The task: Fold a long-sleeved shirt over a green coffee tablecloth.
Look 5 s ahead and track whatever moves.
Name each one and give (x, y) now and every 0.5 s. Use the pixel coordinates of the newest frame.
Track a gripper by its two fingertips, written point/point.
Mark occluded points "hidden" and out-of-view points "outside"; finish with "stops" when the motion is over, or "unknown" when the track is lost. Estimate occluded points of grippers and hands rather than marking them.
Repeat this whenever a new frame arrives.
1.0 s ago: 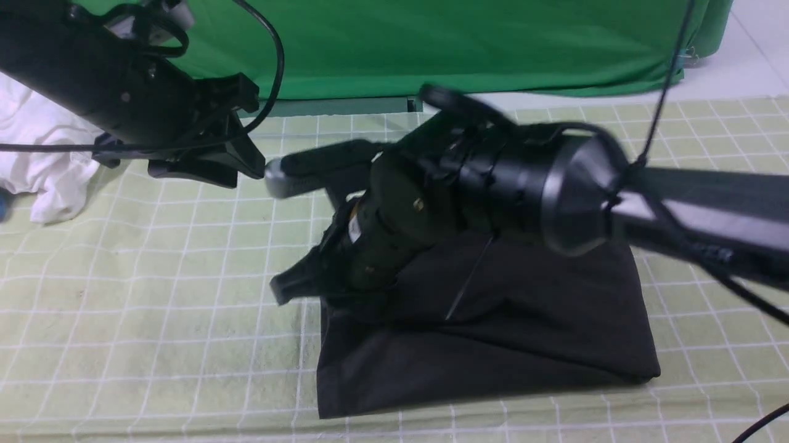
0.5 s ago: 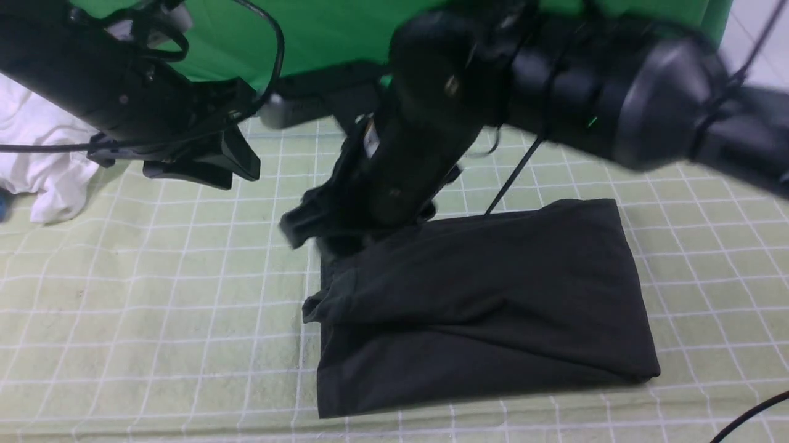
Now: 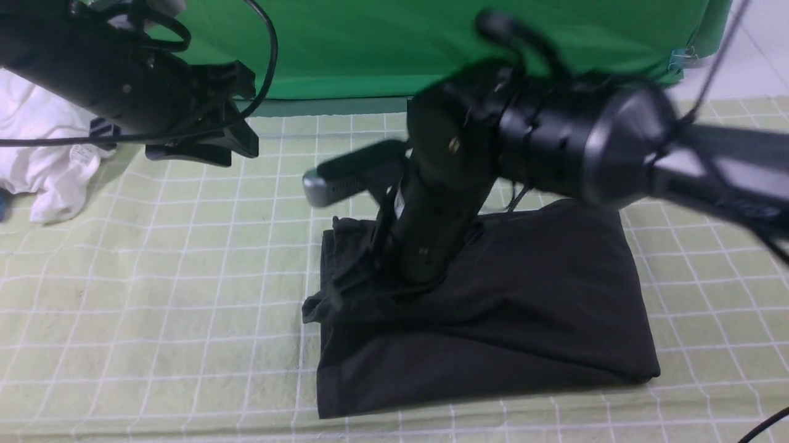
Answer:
robot's left gripper: (229, 153)/(252, 147) (233, 123)/(255, 115) (224, 29)/(248, 18) (225, 39)/(249, 28) (219, 47)/(243, 38) (218, 46)/(241, 44) (228, 46)/(229, 46) (215, 50)/(216, 50) (206, 41)/(207, 41) (205, 53)/(206, 54) (188, 31)/(189, 31)
robot's right gripper: (384, 305)/(384, 305) (354, 344)/(354, 344) (514, 162)/(515, 162) outside outside outside outside outside outside outside outside

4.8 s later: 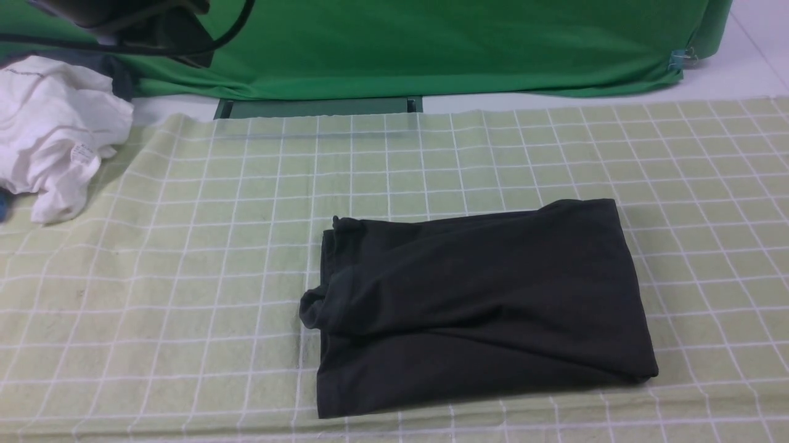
robot's left gripper: (203, 53)/(204, 53) outside (136, 220)/(137, 221) (83, 326)/(85, 326) (6, 291)/(8, 291) outside (51, 373)/(52, 373) (38, 375)/(39, 375) stops

